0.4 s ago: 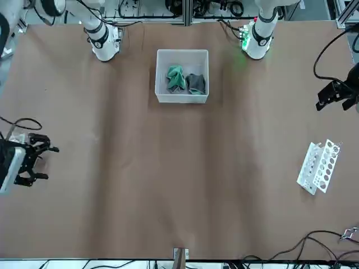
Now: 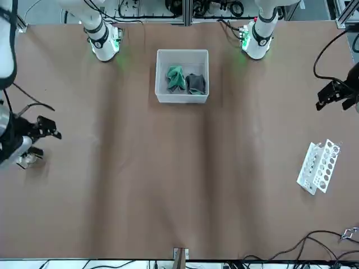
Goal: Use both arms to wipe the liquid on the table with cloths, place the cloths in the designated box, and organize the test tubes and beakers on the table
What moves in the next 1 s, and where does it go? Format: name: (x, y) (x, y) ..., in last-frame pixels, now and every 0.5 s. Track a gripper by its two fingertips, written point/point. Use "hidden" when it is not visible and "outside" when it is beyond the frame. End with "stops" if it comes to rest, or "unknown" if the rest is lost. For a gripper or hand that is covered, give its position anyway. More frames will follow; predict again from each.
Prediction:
left gripper: (61, 138)/(43, 157) (47, 127)/(25, 129) (39, 127)/(17, 126)

